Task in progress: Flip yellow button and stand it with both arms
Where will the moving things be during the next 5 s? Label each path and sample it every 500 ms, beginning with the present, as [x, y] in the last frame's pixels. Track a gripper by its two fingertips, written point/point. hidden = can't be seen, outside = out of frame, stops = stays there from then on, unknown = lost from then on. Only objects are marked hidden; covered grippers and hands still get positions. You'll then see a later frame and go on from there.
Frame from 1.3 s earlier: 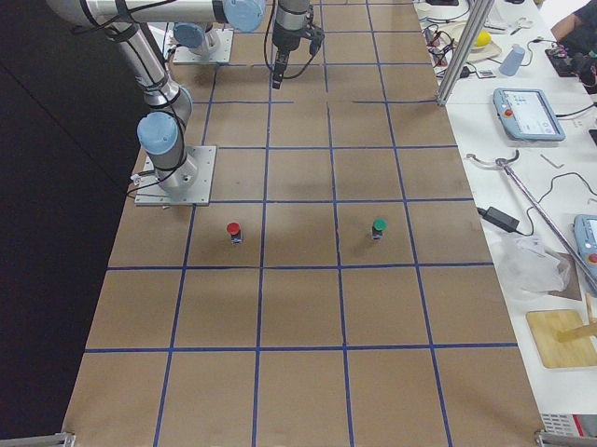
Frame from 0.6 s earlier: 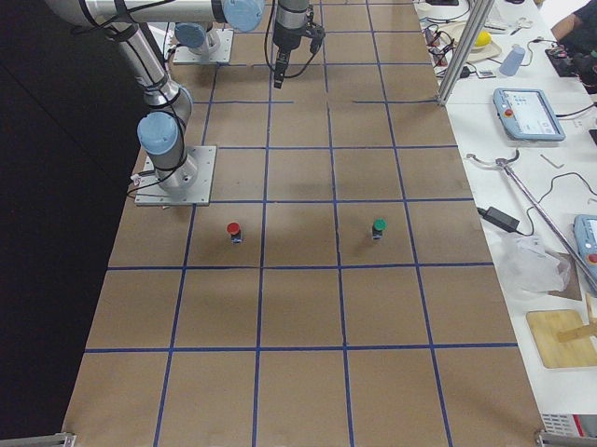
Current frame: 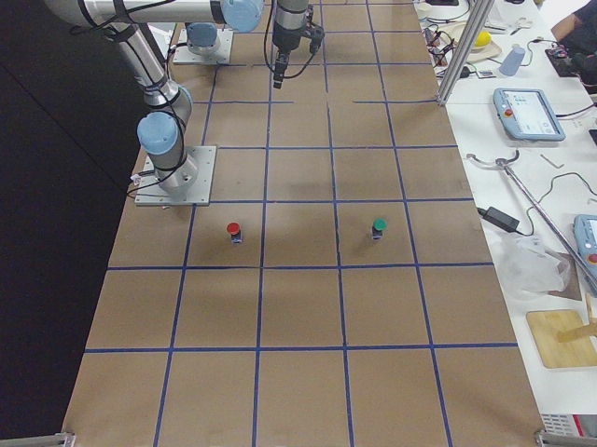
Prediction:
robot's left gripper: outside outside [314, 1]/[304, 8] [314, 6]/[304, 13] [315, 10]/[305, 16] [313, 13]/[307, 17] [312, 10]/[308, 13] [313, 12]/[308, 13] [315, 14]/[311, 12] [317, 12]/[315, 7] [312, 6]/outside
robot's right gripper: [282, 69]/[277, 87] [281, 71]/[276, 88] [280, 71]/[275, 89] [278, 73]/[273, 90] [277, 74]/[272, 92] [277, 74]/[272, 92] [276, 74]/[271, 92] [276, 74]/[271, 92] [276, 71]/[271, 89] [286, 46]/[277, 69] [302, 29]/[286, 51]

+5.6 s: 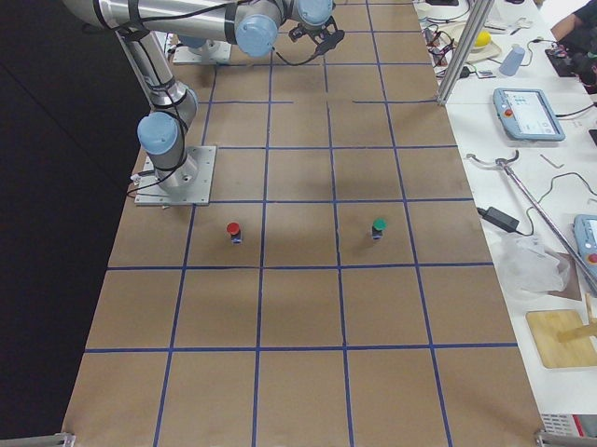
robot's left gripper: [300, 6]/outside [299, 6]/outside [299, 6]/outside [299, 6]/outside [299, 7]/outside [299, 7]/outside [299, 8]/outside [298, 11]/outside [299, 15]/outside [310, 13]/[311, 5] outside
robot's right gripper: [323, 15]/[300, 33] [320, 11]/[296, 25] [314, 8]/[289, 21] [310, 3]/[285, 14] [309, 5]/[286, 15] [306, 7]/[290, 14] [303, 9]/[292, 14] [303, 9]/[292, 14] [304, 26]/[293, 31] [294, 62]/[285, 70] [291, 98]/[287, 109]

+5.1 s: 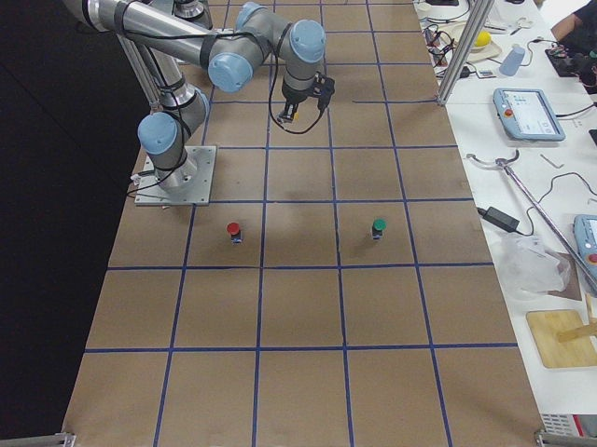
yellow push button: [288, 117] [292, 145] [296, 174] [301, 193] [306, 210] [312, 228] [310, 230] [308, 228] [306, 230] stops
robot's right gripper: [291, 110]/[288, 121] [294, 147]/[294, 158] [297, 166]/[300, 176] [300, 181]/[304, 189] [307, 206]/[312, 215] [310, 223]/[315, 232] [308, 223]/[312, 231] [305, 220]/[310, 229] [305, 220]/[309, 229] [302, 216]/[310, 233] [298, 215]/[306, 235]

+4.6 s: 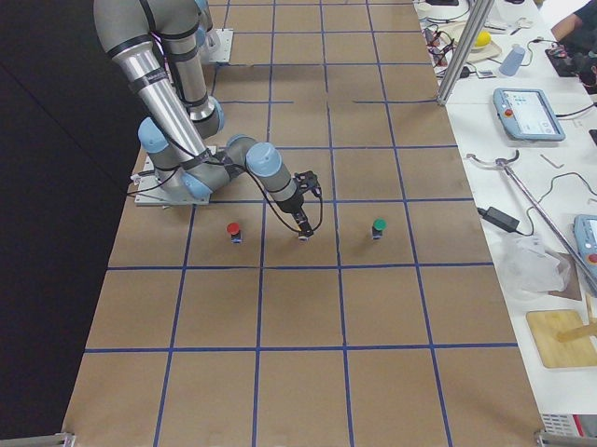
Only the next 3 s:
robot's right gripper: [301, 215]/[310, 233] [298, 214]/[304, 234] [296, 196]/[300, 218] [297, 154]/[296, 176] [284, 95]/[281, 114] [279, 69]/[277, 87] [291, 68]/[290, 87]

